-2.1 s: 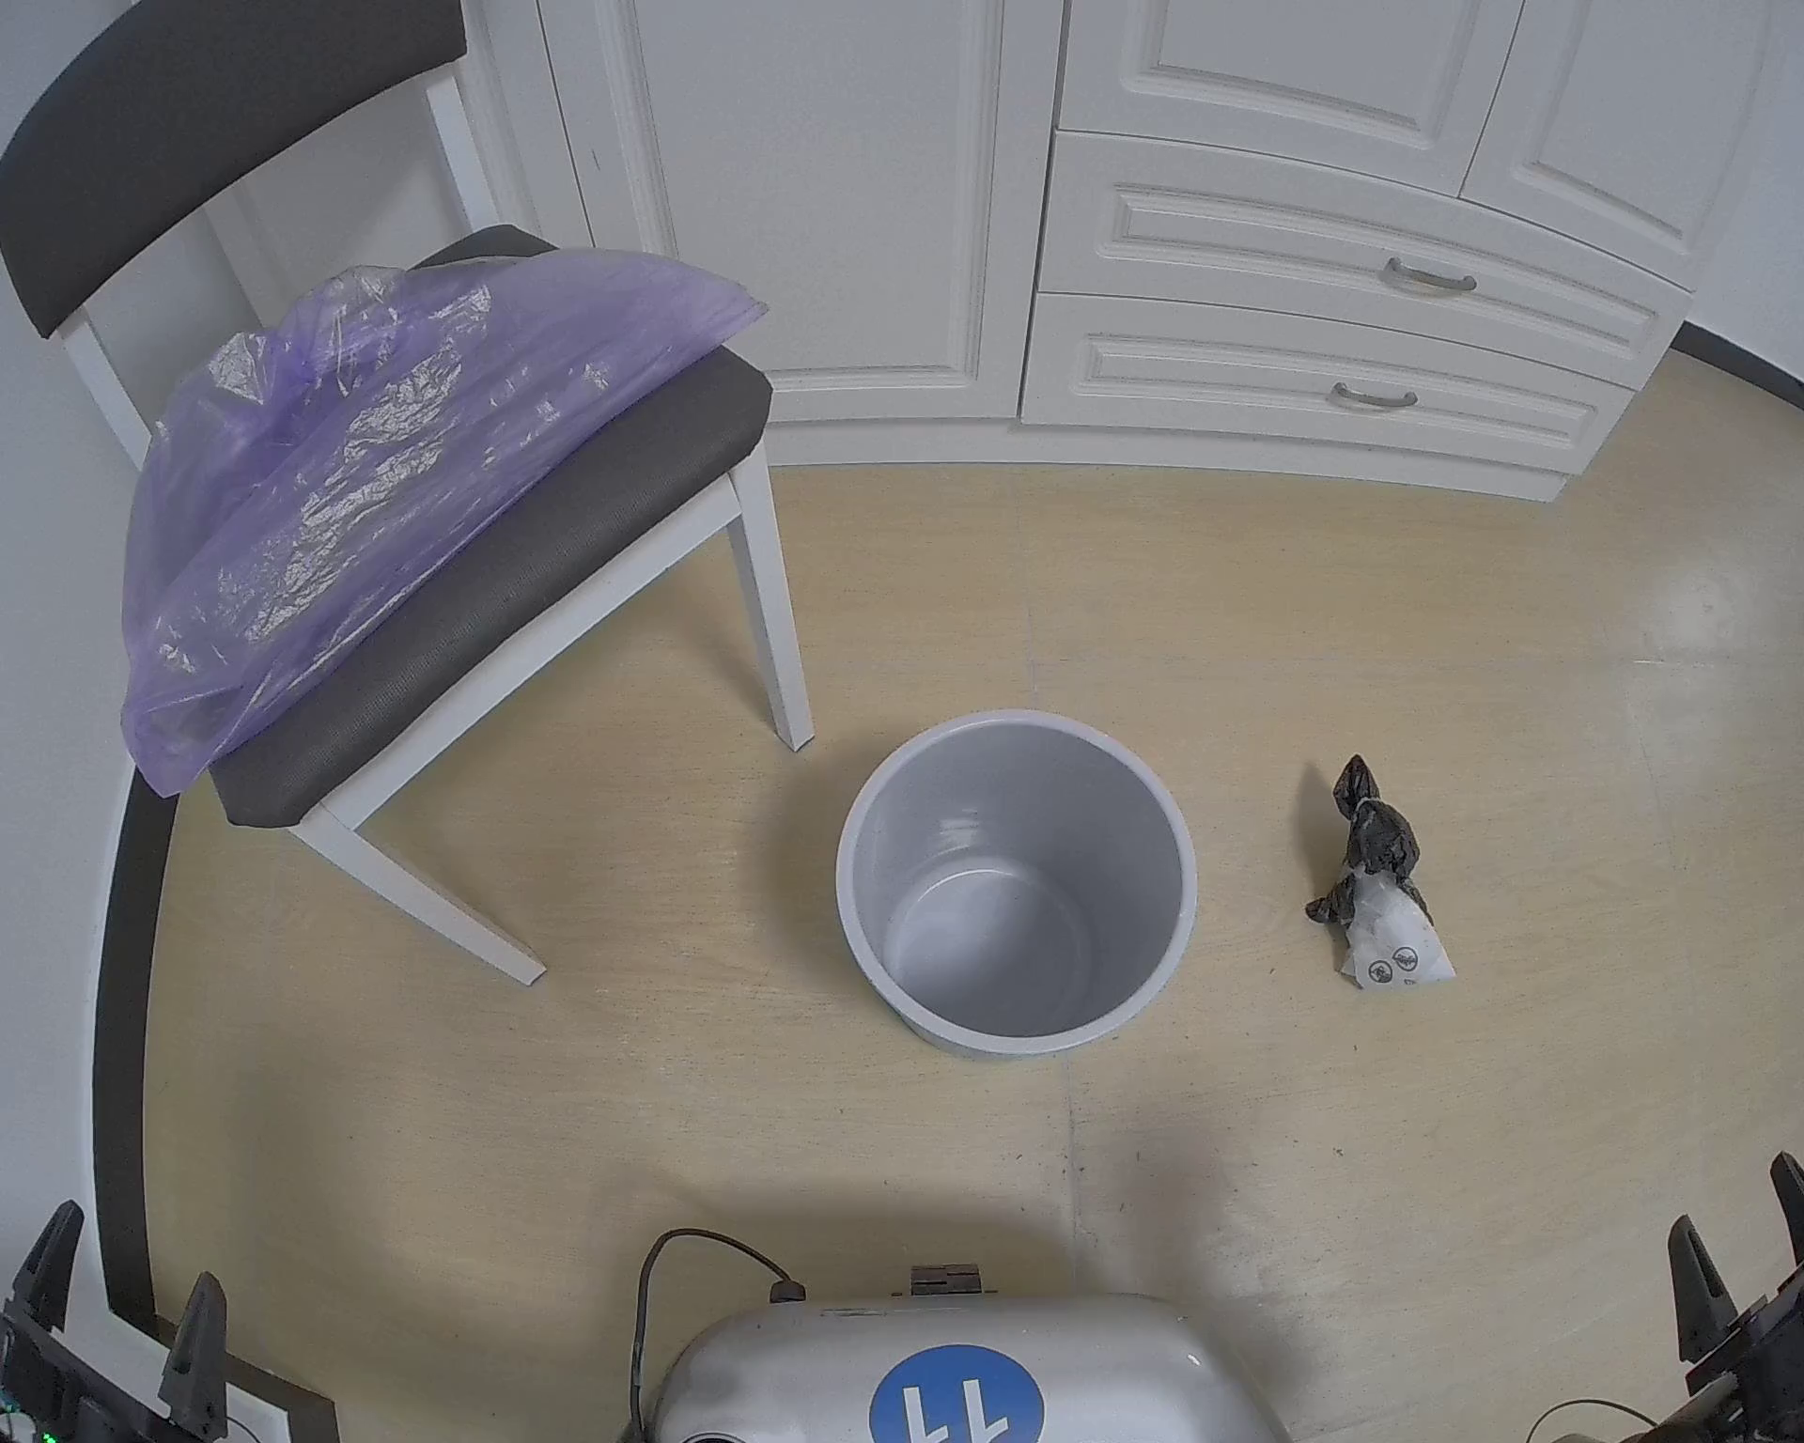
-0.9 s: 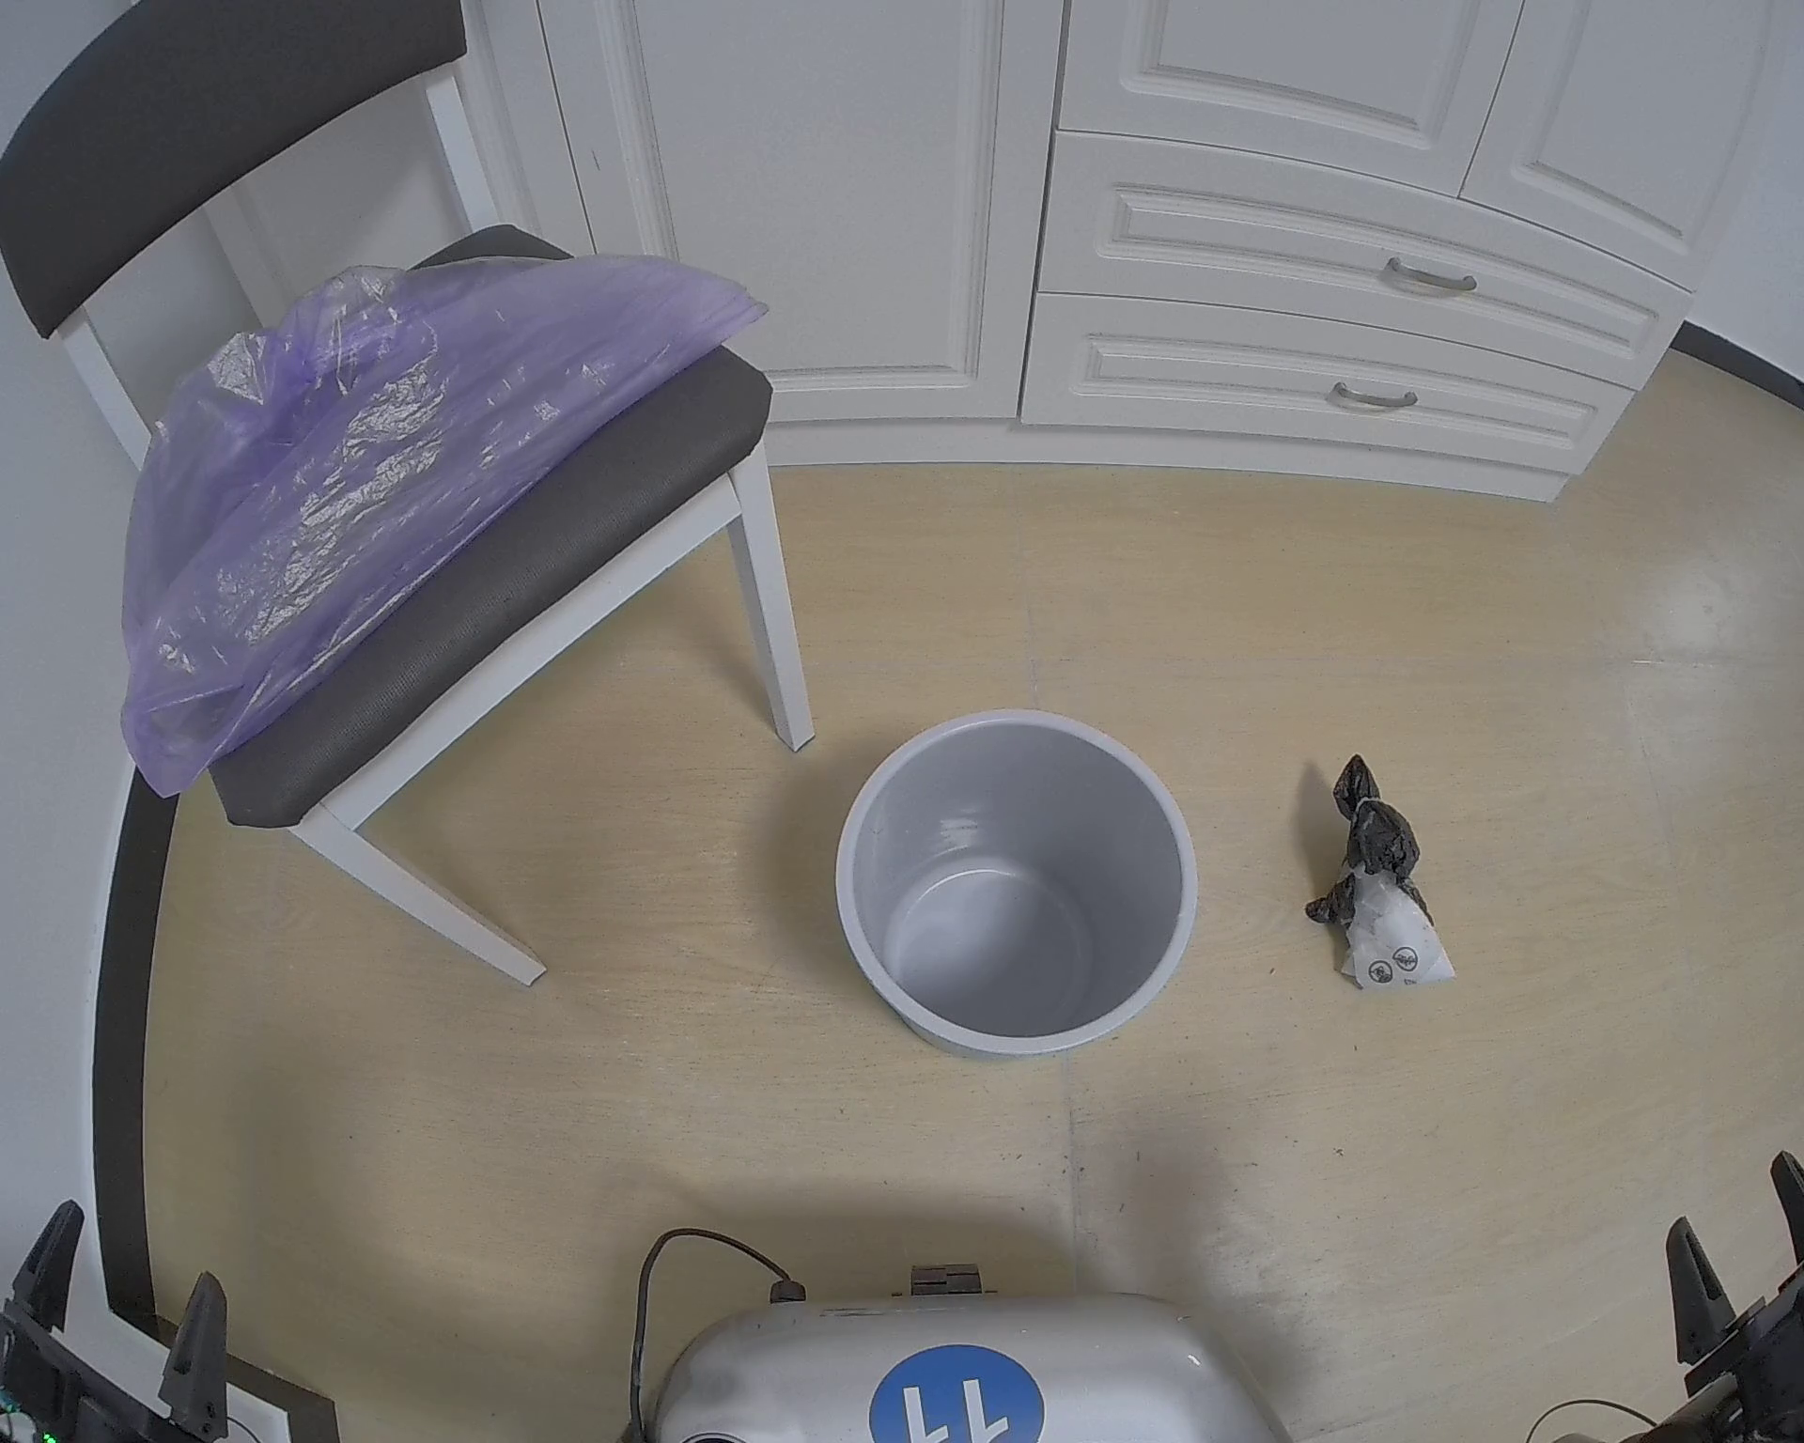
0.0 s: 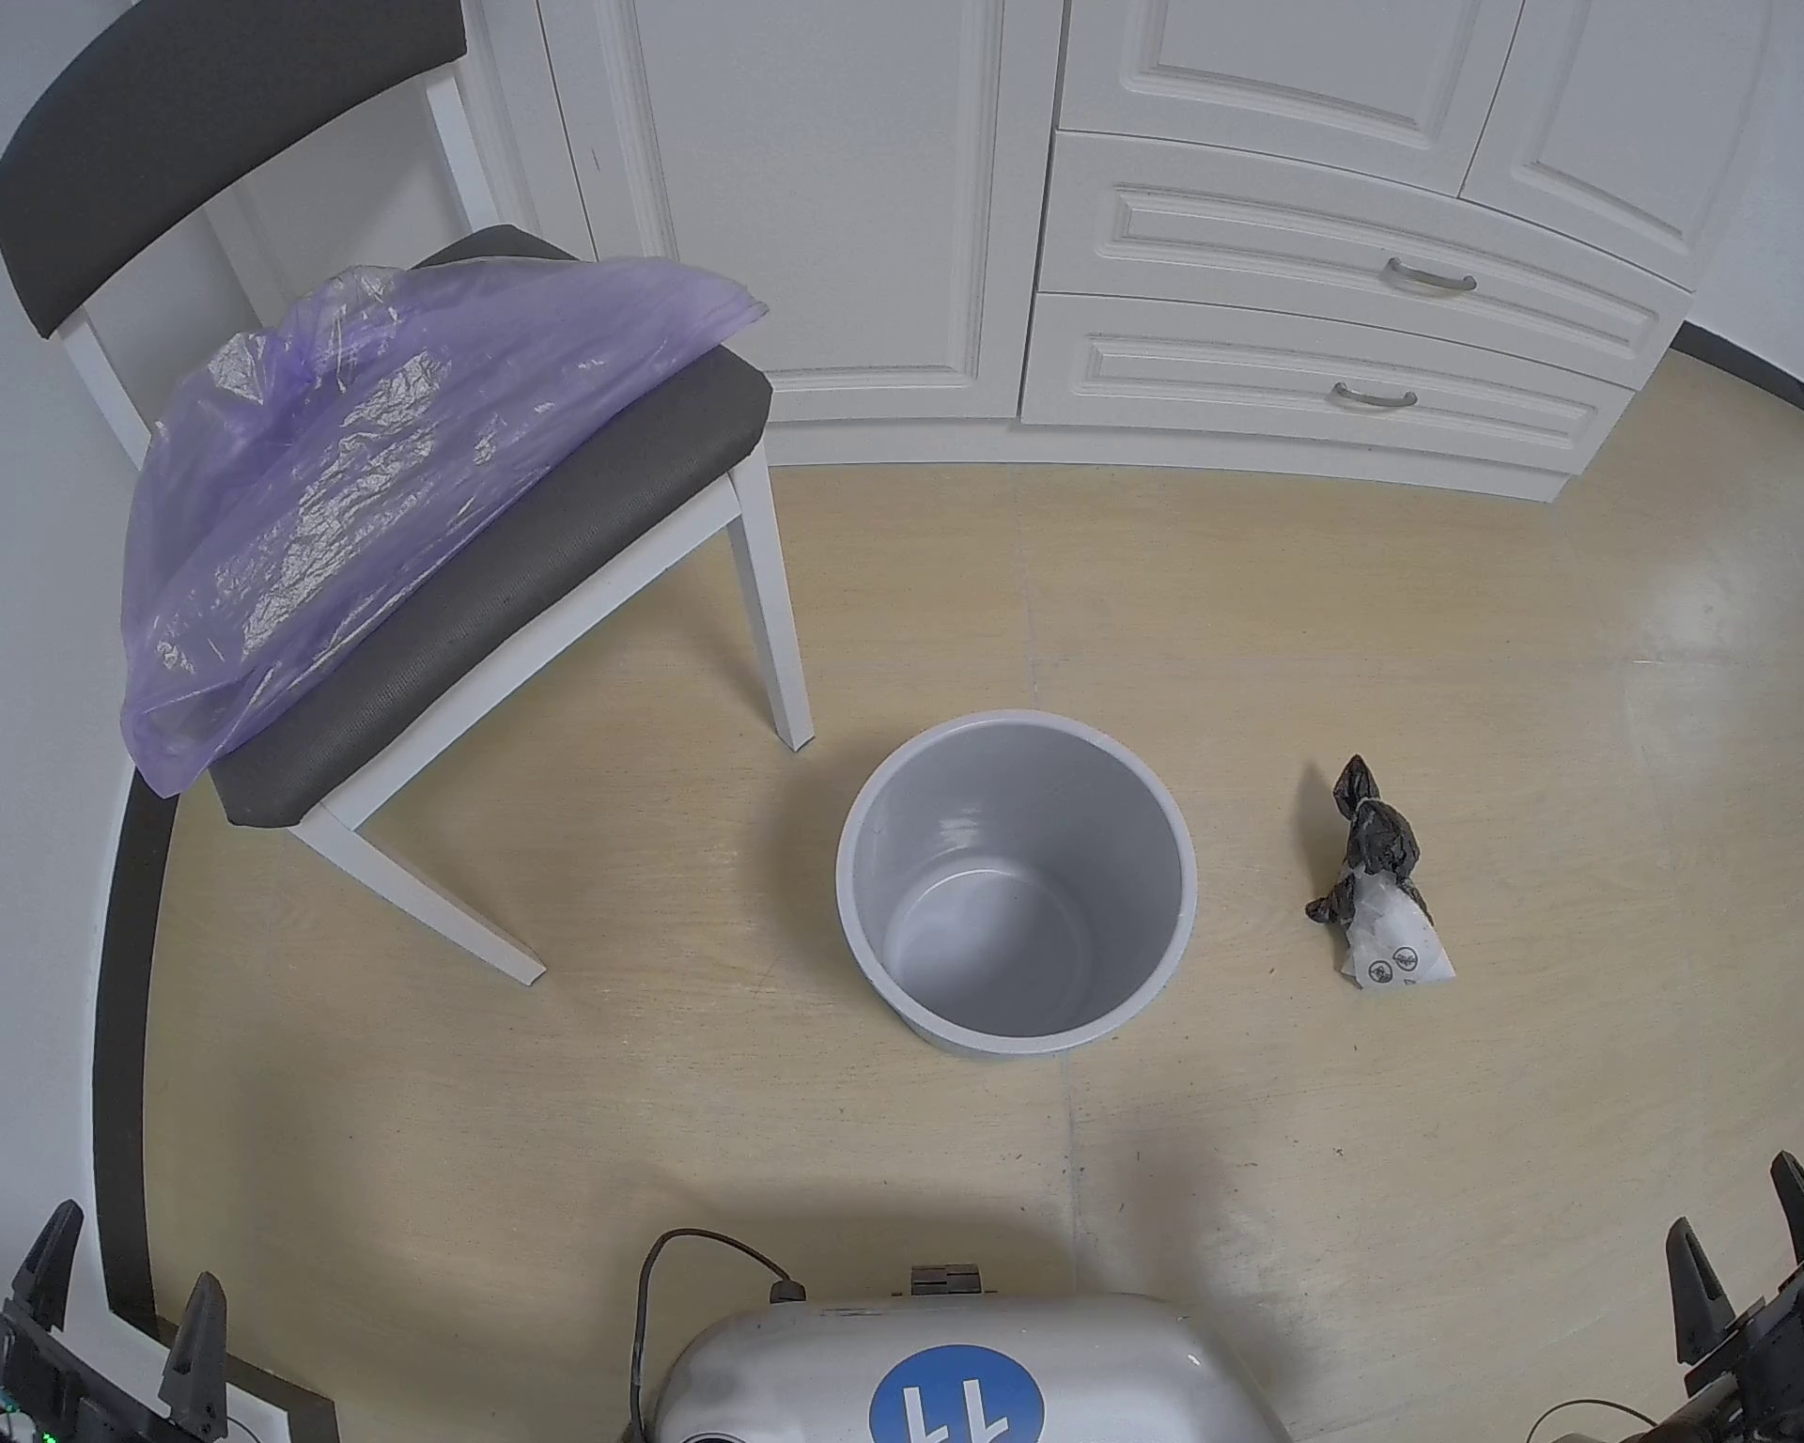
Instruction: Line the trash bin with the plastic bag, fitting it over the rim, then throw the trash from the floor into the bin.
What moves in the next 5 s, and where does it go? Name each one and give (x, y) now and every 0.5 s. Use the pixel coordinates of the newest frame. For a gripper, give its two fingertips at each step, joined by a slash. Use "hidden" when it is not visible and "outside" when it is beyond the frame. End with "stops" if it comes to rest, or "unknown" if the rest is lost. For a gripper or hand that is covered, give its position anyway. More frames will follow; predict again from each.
robot's left gripper: (82, 1215)/(214, 1283) (83, 1215)/(214, 1283) (82, 1215)/(214, 1283) (79, 1213)/(210, 1279) (72, 1205)/(199, 1269) outside/(98, 1212) outside/(99, 1065) (29, 918)/(153, 957) (82, 907)/(221, 960) (139, 804)/(284, 846) (179, 773)/(338, 798)
robot's right gripper: (1680, 1227)/(1777, 1164) (1680, 1226)/(1777, 1163) (1680, 1226)/(1777, 1163) (1680, 1227)/(1776, 1163) (1680, 1227)/(1777, 1159) (1780, 1140)/outside (1793, 912)/outside (1732, 805)/(1799, 797) (1608, 709)/(1703, 723) (1551, 750)/(1657, 753) (1559, 744)/(1663, 748)

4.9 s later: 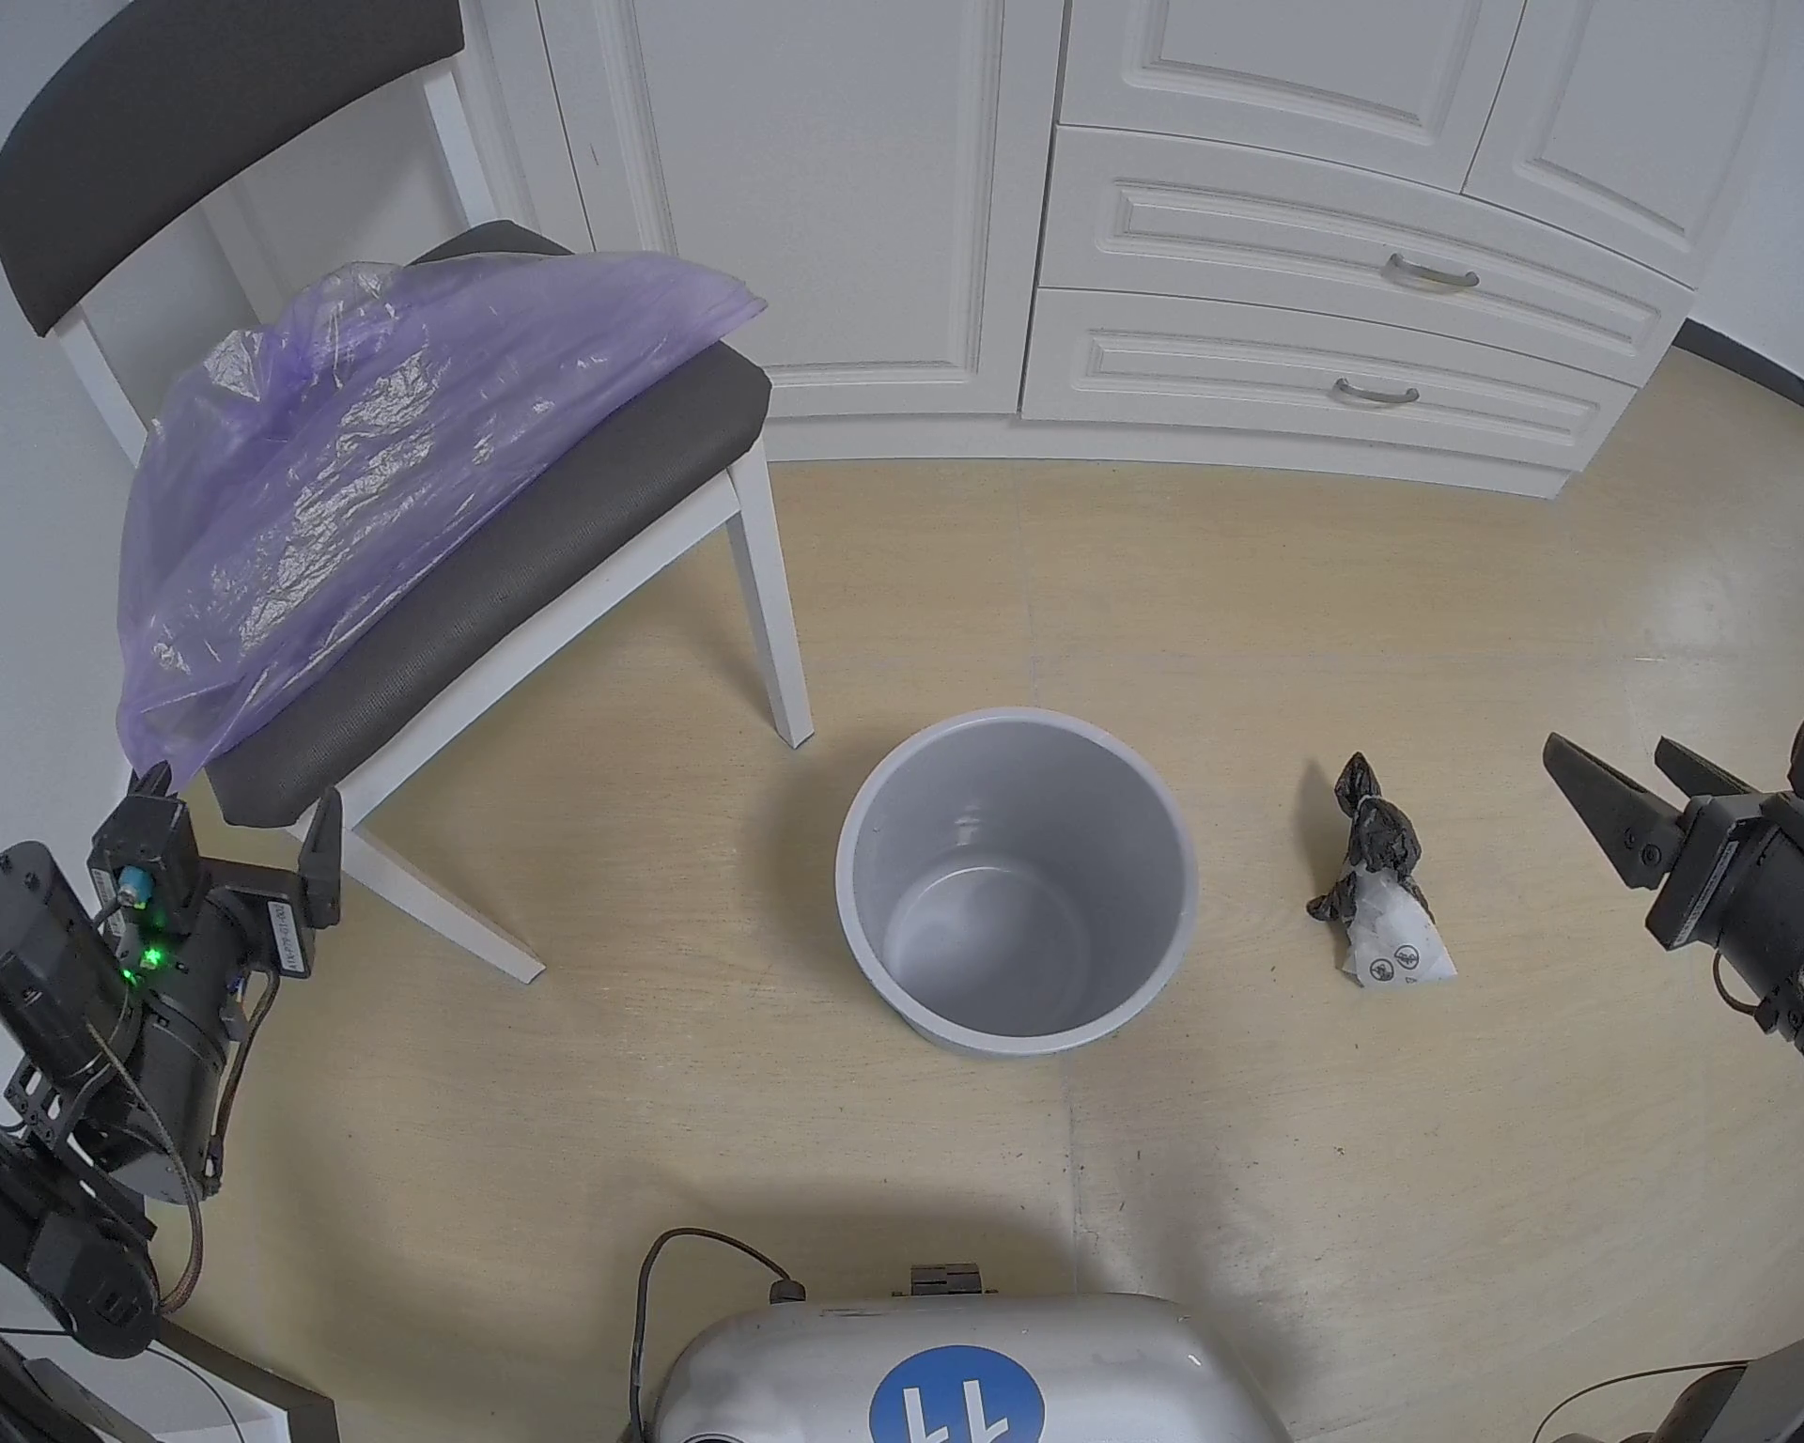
robot's left gripper: (173, 781)/(333, 805) (103, 737)/(260, 764) outside/(132, 712) outside/(118, 720) outside/(141, 734) (33, 698)/(184, 725) (48, 694)/(194, 732) (29, 723)/(164, 754) (52, 730)/(182, 754) (66, 717)/(192, 733) (74, 685)/(198, 687)
robot's right gripper: (1556, 747)/(1661, 750) (1575, 726)/(1676, 734) (1595, 711)/(1692, 722) stops

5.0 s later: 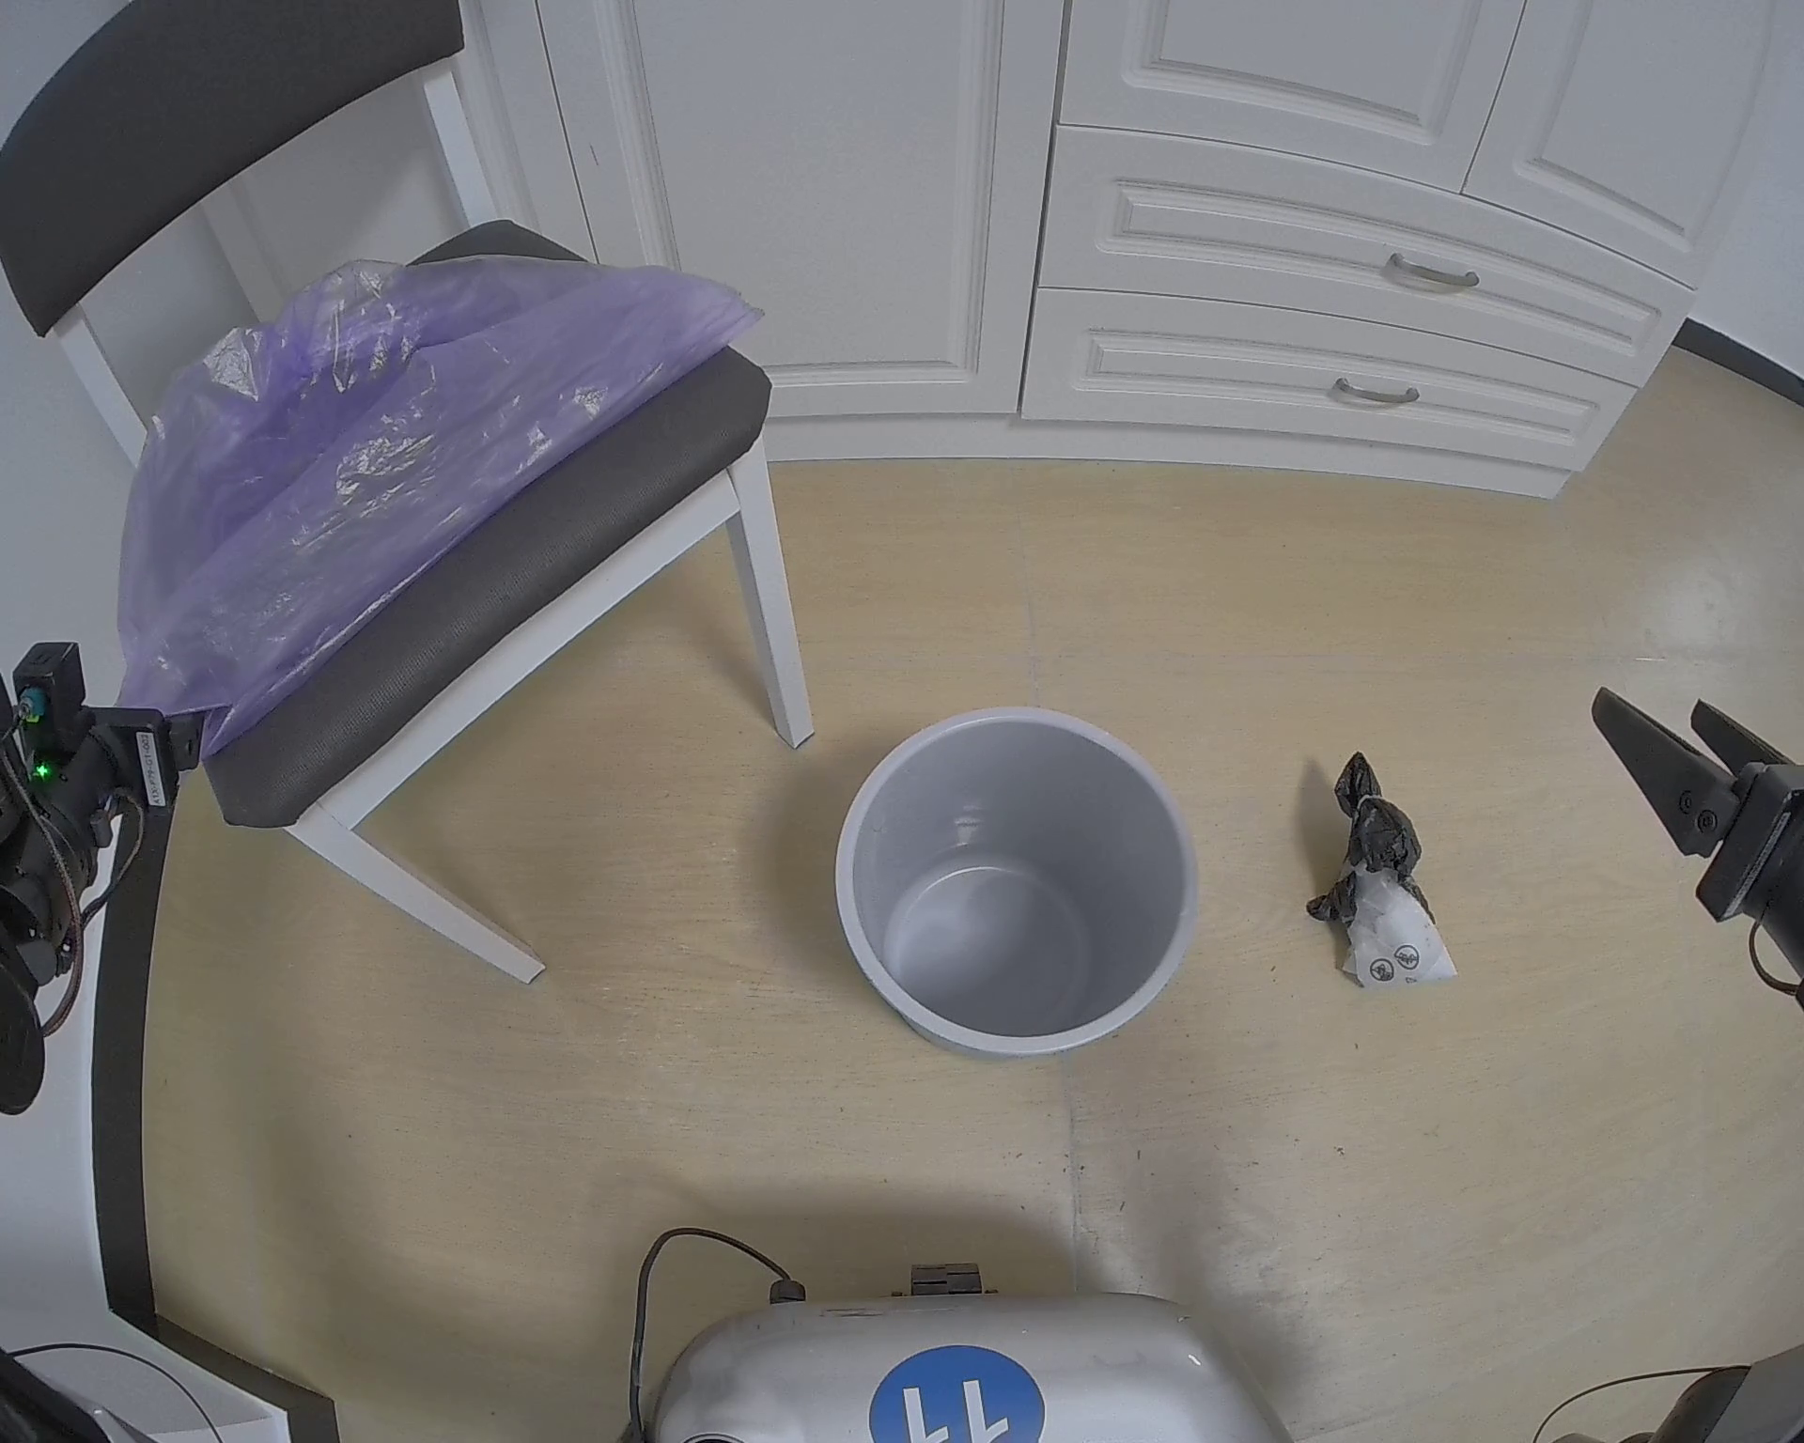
purple plastic bag: (380, 471) (383, 465) (383, 457) (388, 455) (419, 452) (489, 448) (554, 452) (600, 476) (640, 512) (648, 584) (632, 681)
robot's left gripper: (74, 685)/(198, 687) (69, 677)/(191, 675) (85, 664)/(170, 661) (159, 622)/(165, 621) (194, 599)/(201, 598) (336, 548)/(344, 546) (439, 523)/(450, 521) (496, 512)/(508, 511) (487, 465)/(499, 463) (428, 416)/(438, 415) (382, 421)/(389, 421)
robot's right gripper: (1605, 702)/(1698, 712) (1609, 699)/(1700, 710) (1611, 697)/(1702, 709) (1611, 694)/(1702, 707) (1583, 716)/(1680, 723) (1592, 667)/(1688, 684) (1557, 662)/(1659, 671) (1540, 687)/(1651, 682) (1485, 718)/(1604, 707) (1386, 758)/(1517, 754) (1279, 854)/(1420, 832)

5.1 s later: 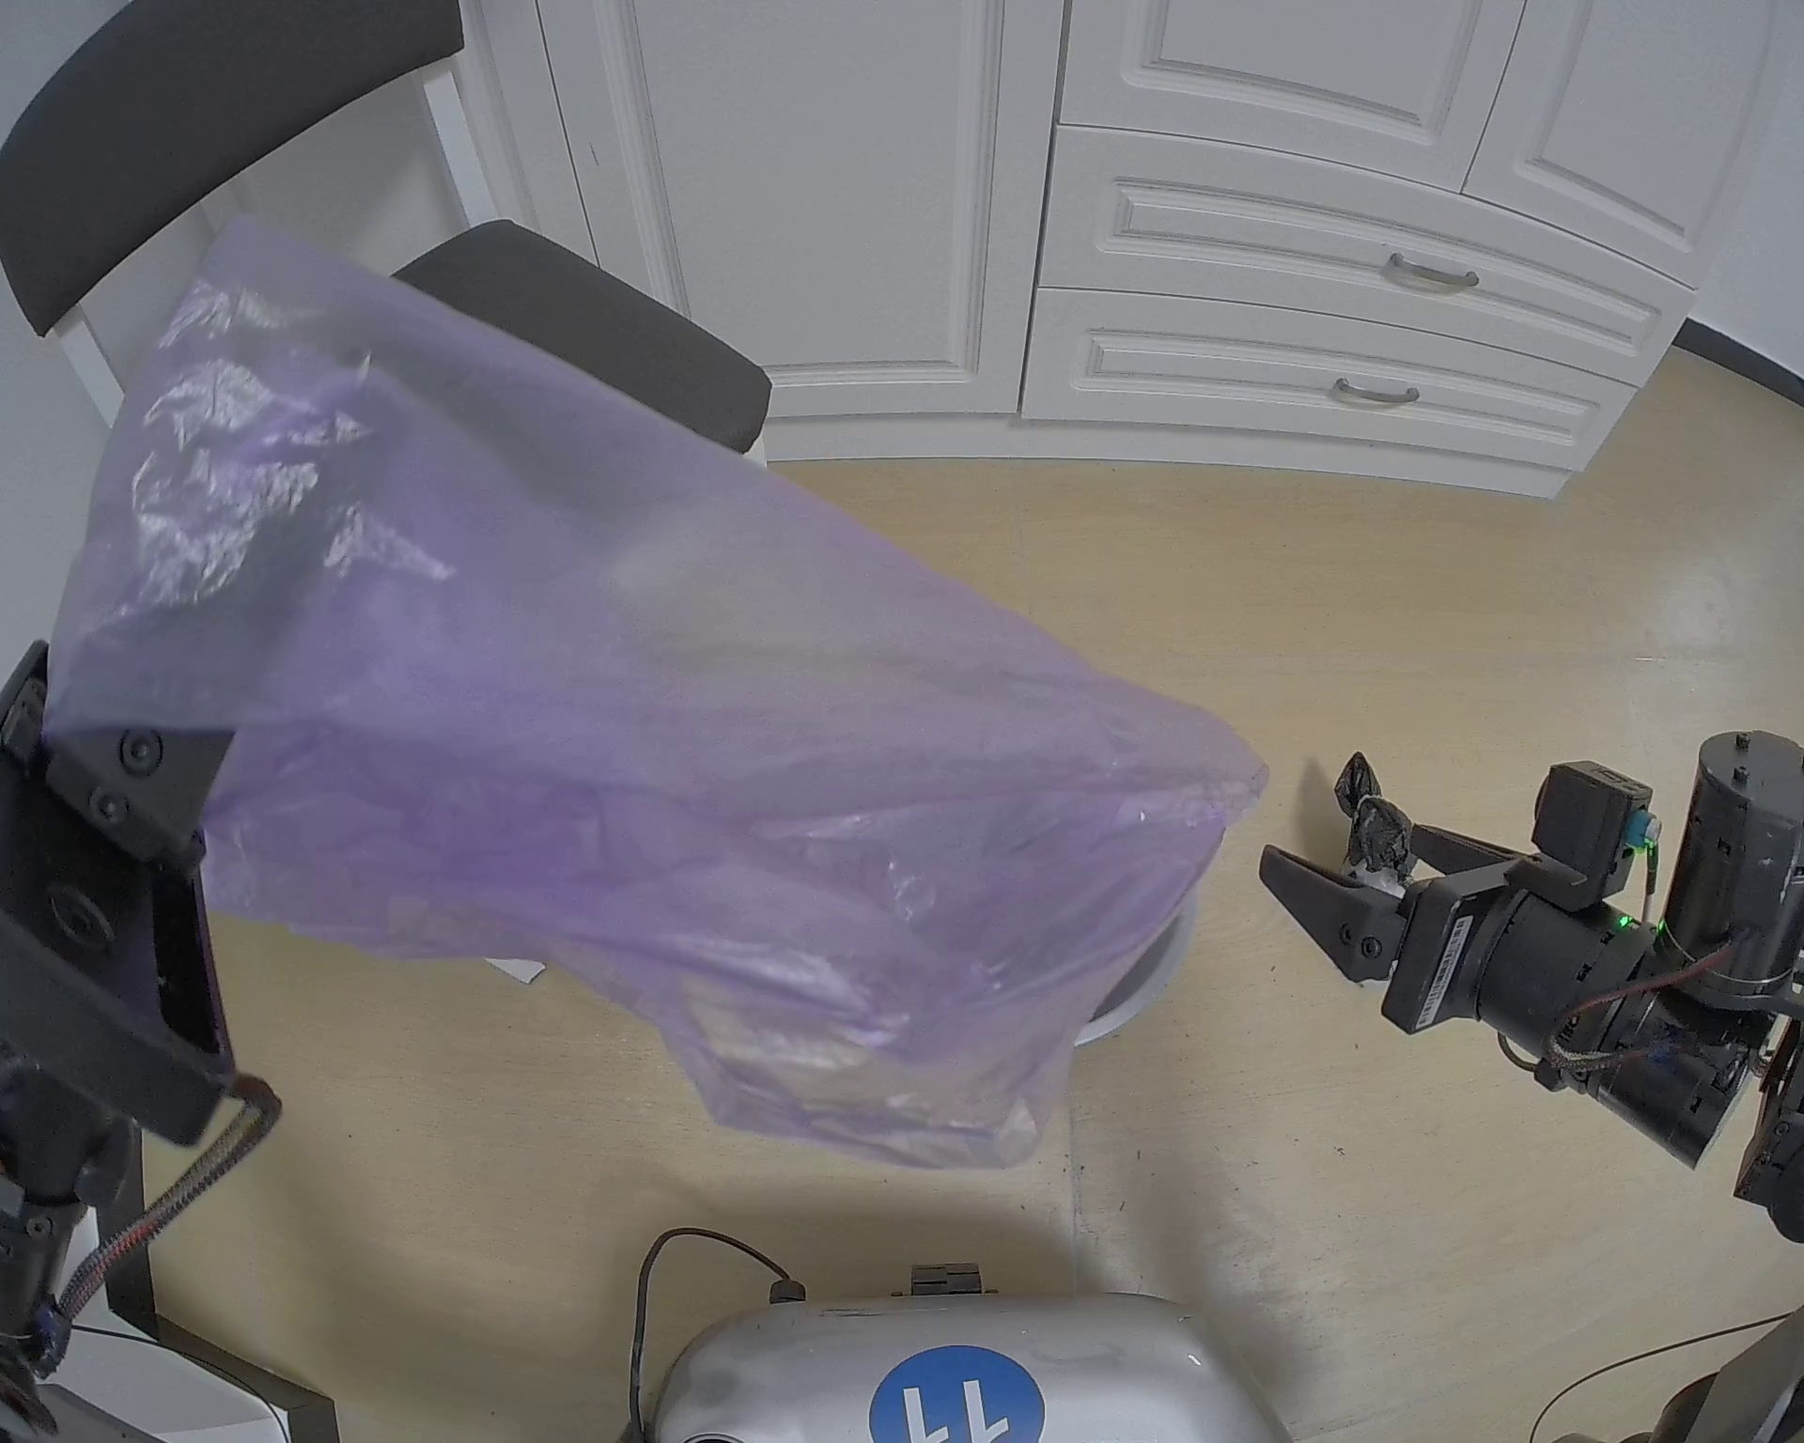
purple plastic bag: (629, 702) (624, 730) (620, 758) (608, 758) (591, 731) (581, 724) (573, 719) (571, 719) (560, 721) (550, 720) (540, 718)
robot's left gripper: (385, 430)/(392, 430) (420, 495)/(428, 498) (412, 512)/(418, 517) (351, 442)/(353, 444) (252, 316)/(246, 312) (242, 306)/(233, 301) (239, 254)/(229, 246) (227, 241)/(216, 232) (132, 177)/(116, 166) (115, 185)/(98, 175) (119, 186)/(103, 176)
robot's right gripper: (1273, 859)/(1415, 837) (1304, 859)/(1443, 833) (1350, 865)/(1470, 843) (1340, 922)/(1457, 883) (1282, 962)/(1408, 924) (1266, 882)/(1386, 871) (1206, 924)/(1318, 923) (1203, 916)/(1309, 918) (1207, 938)/(1315, 932) (1219, 961)/(1327, 942) (1212, 950)/(1308, 921)

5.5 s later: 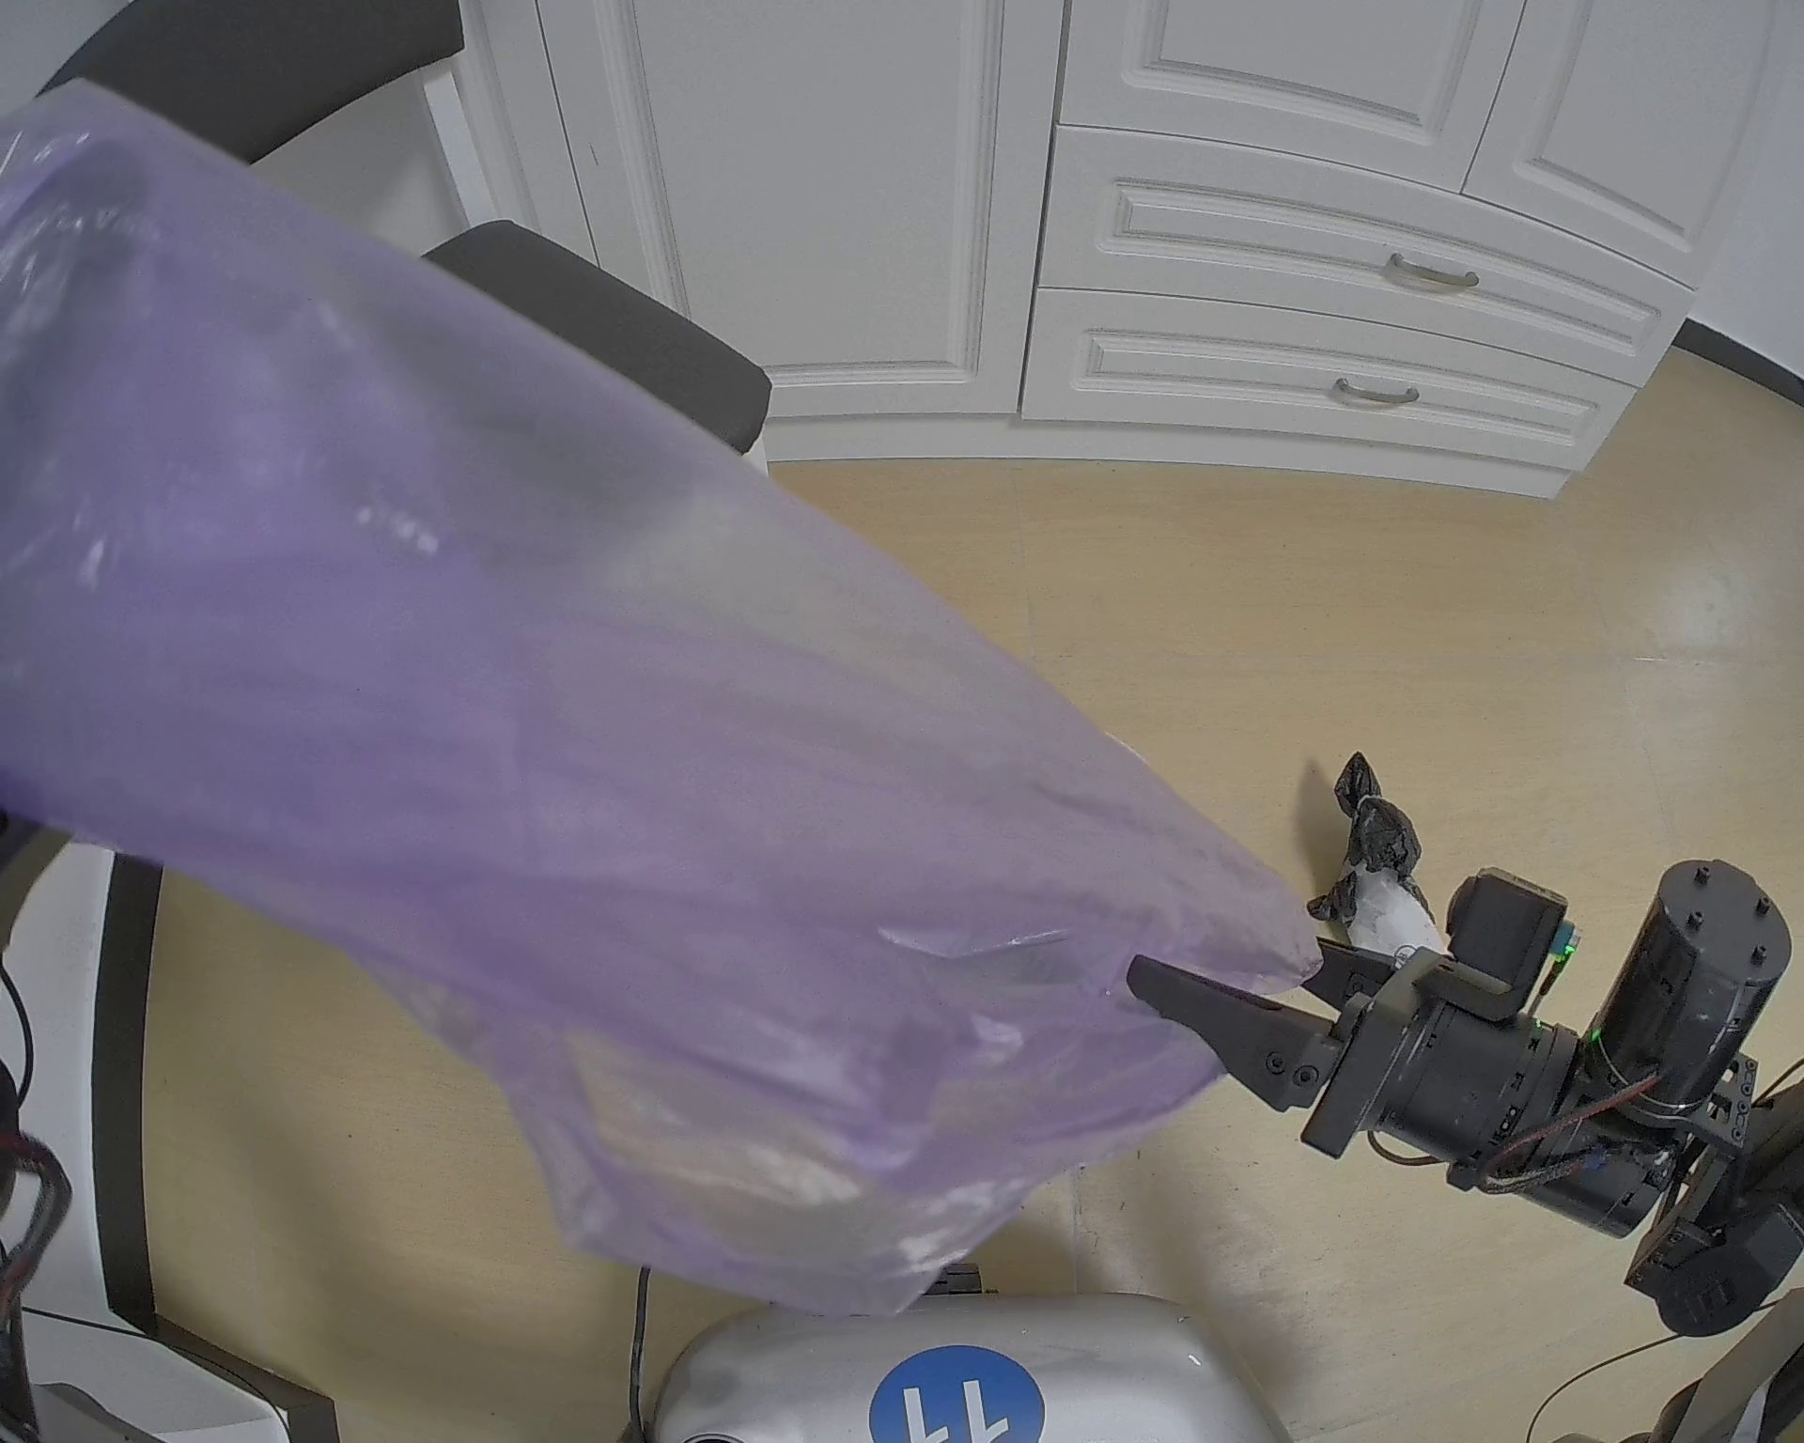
purple plastic bag: (530, 716) (610, 697) (690, 678) (846, 713) (995, 764) (1060, 786) (1087, 846) (1067, 880) (1034, 867) (1012, 822) (992, 792)
robot's left gripper: (135, 192)/(118, 182) (196, 226)/(180, 215) (344, 353)/(338, 348) (589, 488)/(598, 488) (682, 543)/(696, 543) (708, 611)/(723, 613) (764, 702)/(779, 705) (743, 720)/(756, 723) (698, 703)/(710, 705) (644, 684)/(655, 686) (613, 706)/(625, 709)
robot's right gripper: (1141, 977)/(1238, 935) (1179, 944)/(1183, 942) (1212, 903)/(1217, 902) (1297, 834)/(1304, 834) (1386, 746)/(1392, 746) (1467, 750)/(1474, 750) (1496, 778)/(1503, 776) (1441, 829)/(1448, 826) (1431, 836)/(1439, 834) (1471, 817)/(1478, 815) (1463, 839)/(1470, 837)

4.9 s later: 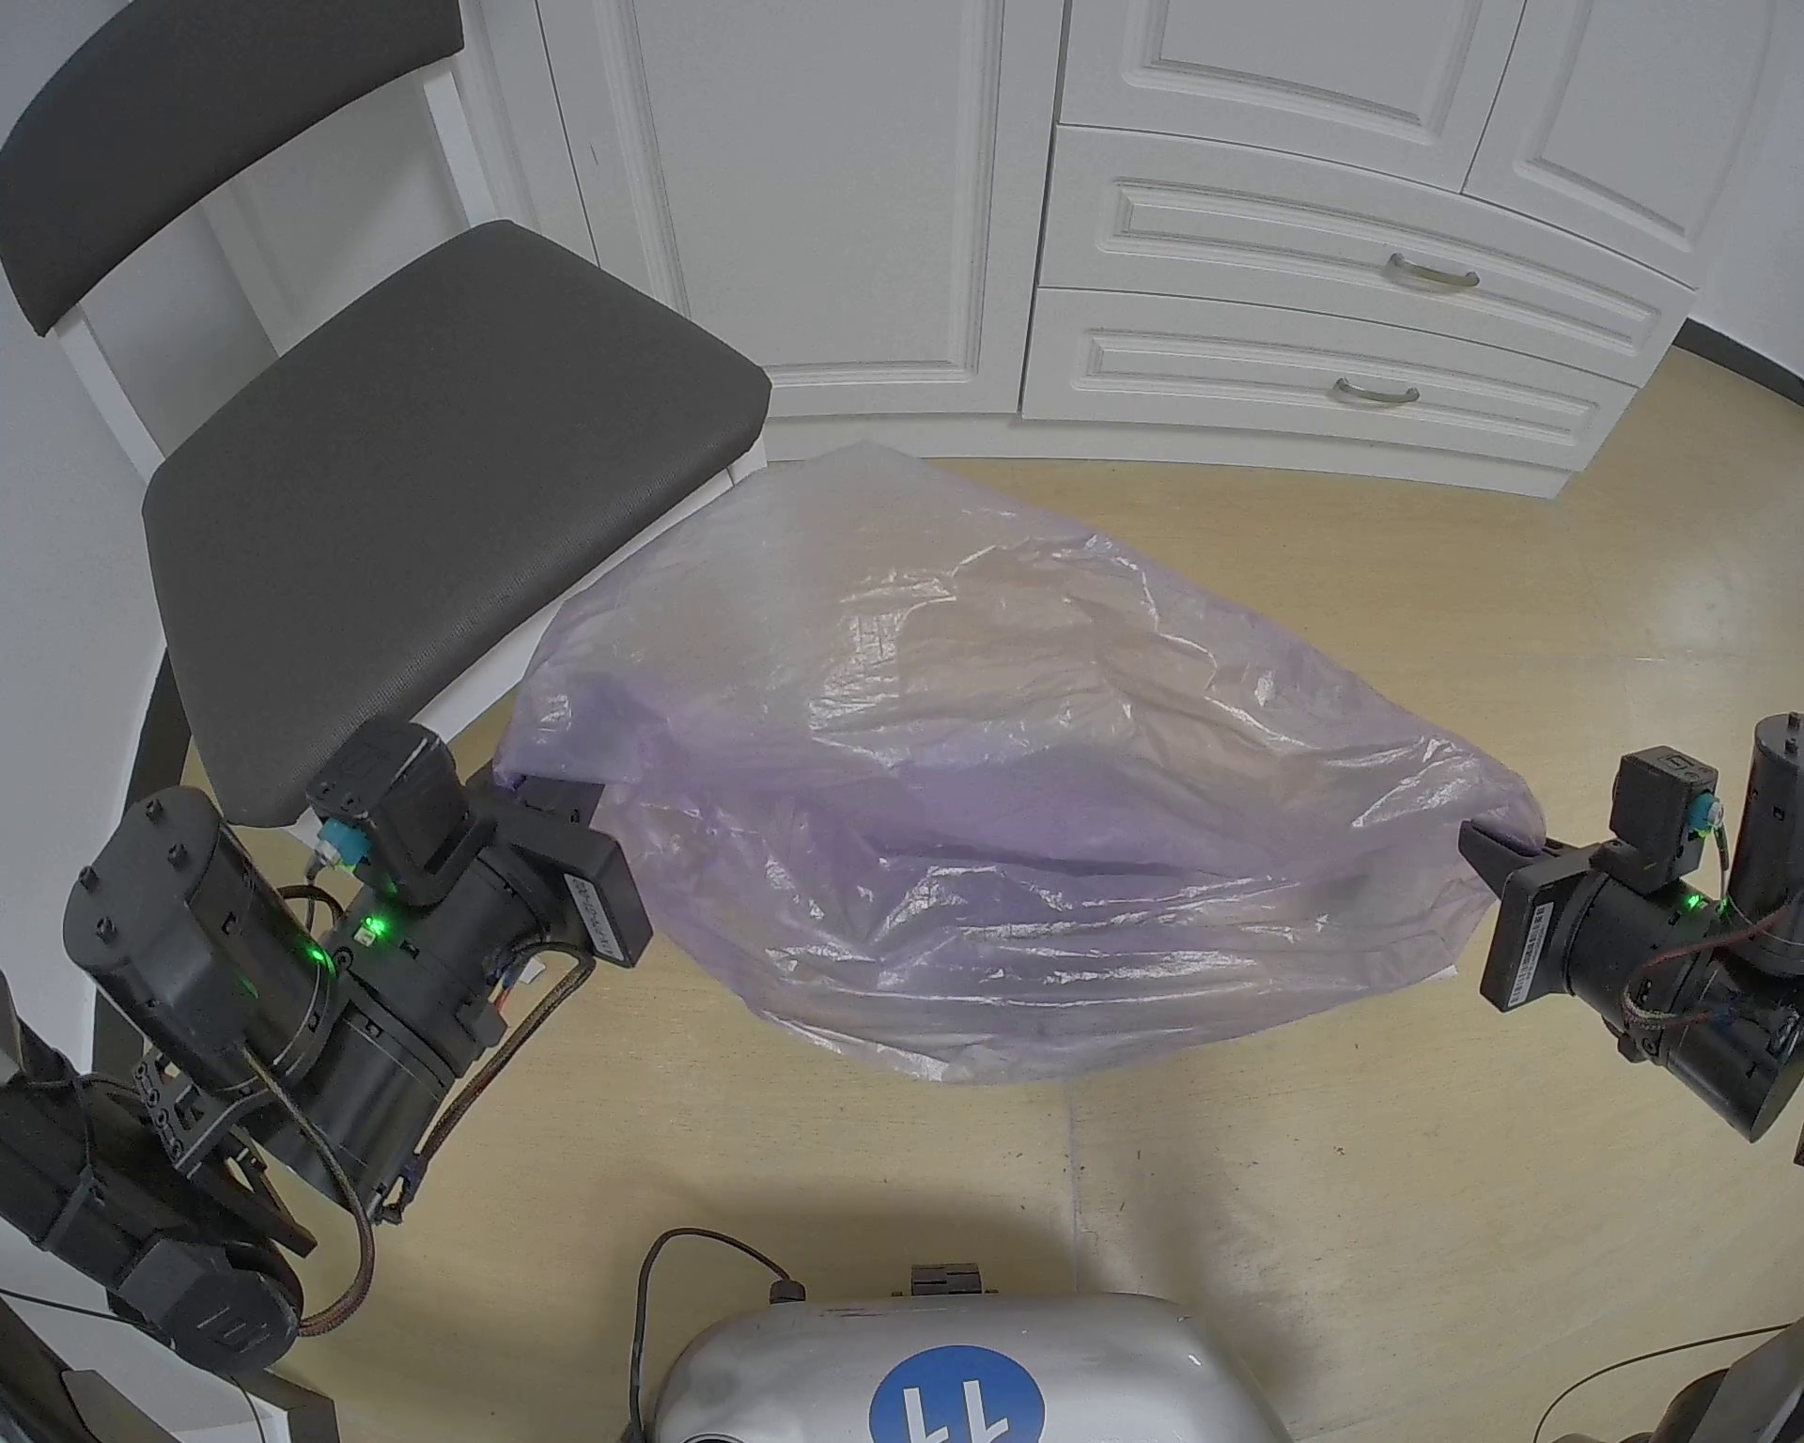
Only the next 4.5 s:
purple plastic bag: (995, 786) (978, 815) (978, 820) (979, 845) (982, 855) (989, 860) (1020, 874) (1029, 888) (1032, 876) (1023, 854)
robot's left gripper: (614, 704)/(626, 707) (620, 723)/(631, 727) (613, 740)/(623, 743) (590, 753)/(600, 757) (578, 748)/(588, 752) (595, 754)/(605, 757) (685, 766)/(696, 771) (758, 765)/(770, 768) (777, 745)/(789, 748) (793, 695)/(806, 697)
robot's right gripper: (1467, 835)/(1474, 833) (1421, 872)/(1429, 870) (1406, 879)/(1414, 877) (1428, 876)/(1436, 875) (1447, 875)/(1455, 874) (1444, 857)/(1452, 856) (1416, 827)/(1423, 825) (1363, 831)/(1370, 830) (1332, 830)/(1340, 829) (1318, 839)/(1325, 840)

